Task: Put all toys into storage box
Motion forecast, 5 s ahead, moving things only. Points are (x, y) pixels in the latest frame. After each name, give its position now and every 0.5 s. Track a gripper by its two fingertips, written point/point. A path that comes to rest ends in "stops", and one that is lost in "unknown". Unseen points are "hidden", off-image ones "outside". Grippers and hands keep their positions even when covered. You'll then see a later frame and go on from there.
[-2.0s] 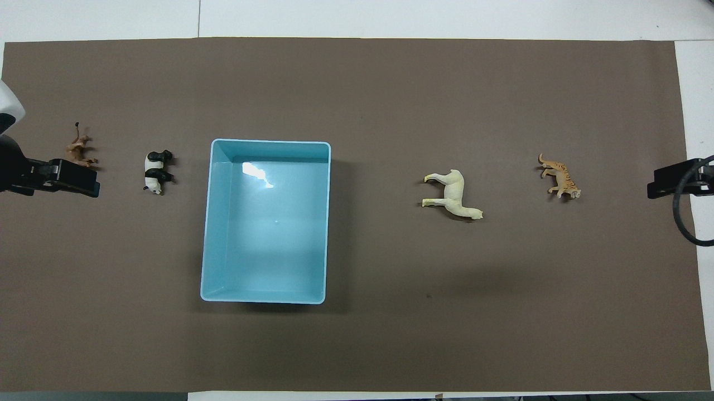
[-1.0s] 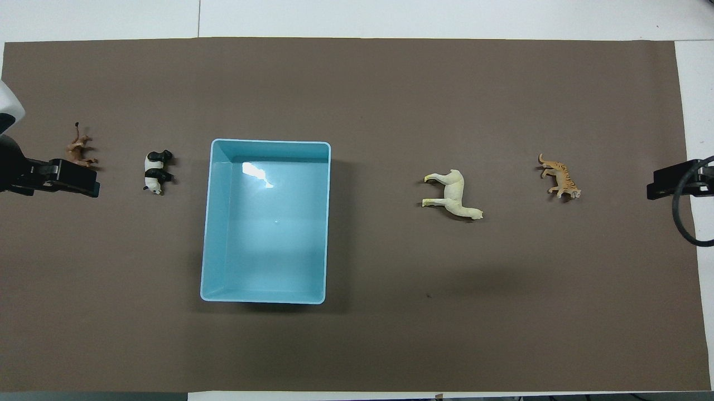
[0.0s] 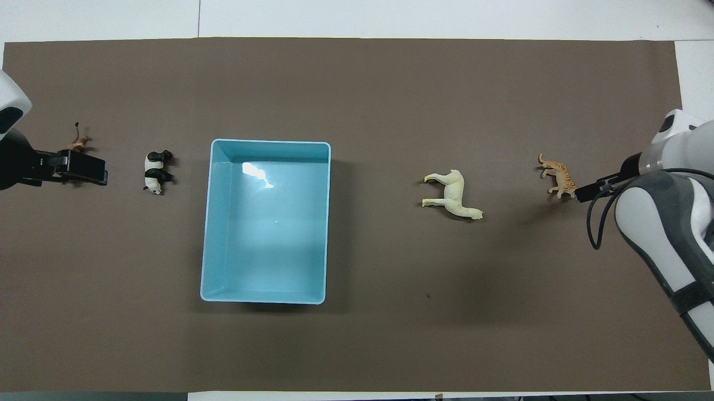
black and white toy panda: (157, 172) (157, 172) (157, 172) (164, 173) (168, 170) (161, 171) (238, 195) (237, 204) (291, 220) hidden (299, 222)
orange toy tiger: (559, 178) (559, 178) (559, 178) (559, 178) (561, 176) (559, 173) (592, 148) (572, 149) (465, 170) (334, 210) (282, 232)
robot's left gripper: (99, 176)/(37, 178) (132, 158)/(80, 164) (156, 156)/(115, 159) (171, 156)/(131, 159) (180, 163)/(149, 164) (157, 160)/(148, 161) (230, 187)/(230, 187) (243, 196)/(221, 202) (183, 168)/(136, 174) (85, 149)/(37, 142) (85, 138)/(40, 133)
robot's right gripper: (617, 180)/(577, 194) (590, 172)/(555, 189) (570, 173)/(538, 190) (574, 175)/(547, 189) (569, 177)/(549, 186) (570, 166)/(548, 173) (603, 155)/(576, 163) (594, 158)/(565, 164) (436, 199)/(404, 198) (304, 242)/(275, 236) (288, 246)/(254, 238)

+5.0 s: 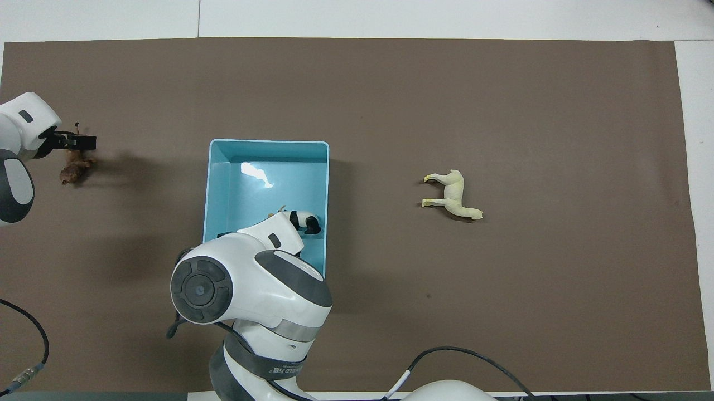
orange toy tiger: (278, 234) hidden (267, 268) (267, 268) (267, 268) (267, 268) (267, 268) (267, 268) (267, 268) hidden hidden
brown toy lion: (78, 159) (78, 159) (80, 159) (89, 156) (125, 160) (218, 200) (263, 225) (266, 232) (266, 232) hidden hidden
cream toy horse: (452, 195) (452, 195) hidden (452, 195) (452, 195) (451, 195) (404, 194) (329, 190) hidden hidden hidden
robot's left gripper: (83, 137)/(38, 133) (94, 142)/(53, 144) (93, 150)/(54, 155) (87, 151)/(73, 153) (118, 142)/(103, 146) (232, 194)/(217, 200) (268, 197)/(230, 216) (225, 186)/(178, 209) (133, 187)/(74, 194) (93, 185)/(33, 185) (96, 190)/(36, 190)
robot's right gripper: (291, 246)/(254, 238) (360, 194)/(314, 179) (457, 153)/(412, 145) (476, 179)/(435, 176) (473, 188)/(433, 187) (463, 190)/(437, 190) (449, 186)/(432, 186) (342, 188)/(321, 185) (311, 202)/(289, 199) (288, 211)/(269, 209) (293, 211)/(262, 207)

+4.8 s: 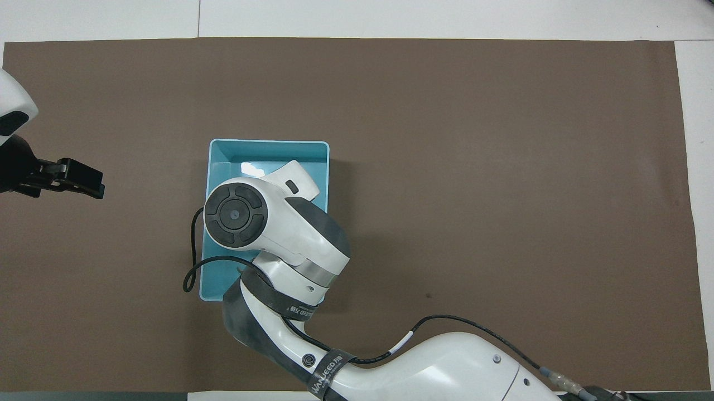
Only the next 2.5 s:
robot's left gripper: (96, 190)/(36, 190) (96, 186)/(36, 185) (101, 176)/(41, 171) (109, 177)/(51, 172) stops
robot's right gripper: (289, 210)/(268, 208) (317, 194)/(272, 183) (487, 104)/(432, 94) (596, 107)/(541, 104) (648, 175)/(587, 173) (690, 175)/(627, 170)

